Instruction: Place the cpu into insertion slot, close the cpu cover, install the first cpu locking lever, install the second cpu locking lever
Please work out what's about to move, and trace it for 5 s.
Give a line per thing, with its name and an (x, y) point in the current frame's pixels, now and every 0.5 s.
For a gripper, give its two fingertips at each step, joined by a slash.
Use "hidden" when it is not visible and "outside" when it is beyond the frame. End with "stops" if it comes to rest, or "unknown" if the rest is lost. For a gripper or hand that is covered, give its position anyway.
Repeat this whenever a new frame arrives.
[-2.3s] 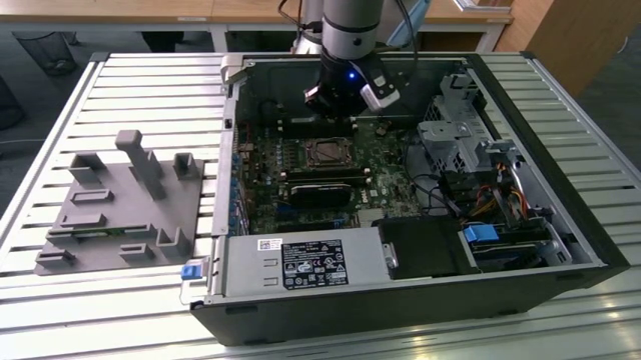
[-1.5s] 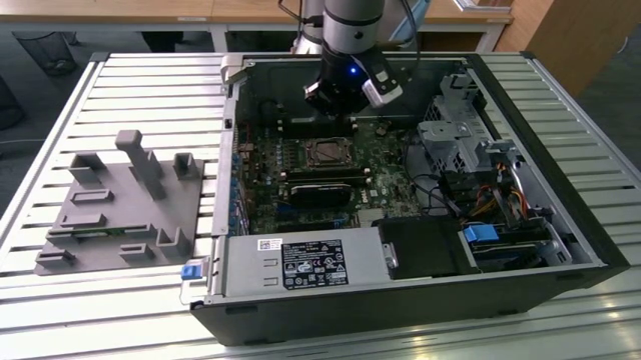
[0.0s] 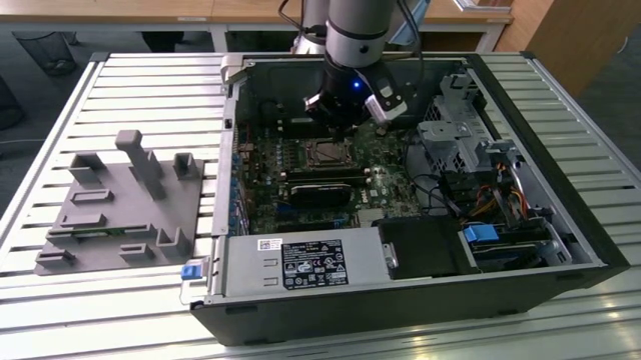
gripper: (343, 157)/(342, 158) (345, 162)/(343, 162) (346, 167)/(344, 167) (346, 171)/(345, 171) (346, 173)/(345, 173) (342, 176)/(341, 176) (336, 178)/(335, 178) (334, 181)/(333, 181) (333, 182)/(332, 182) stops

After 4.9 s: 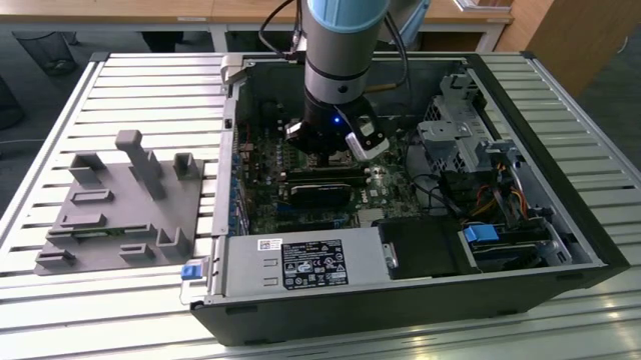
gripper: (329, 183)/(328, 184) (328, 185)/(327, 186) (327, 188)/(326, 188) (325, 188)/(324, 188) (323, 189)/(322, 189) (320, 189)/(319, 189) (317, 189)/(316, 189) (316, 190)/(315, 190) (315, 188)/(314, 189) stops

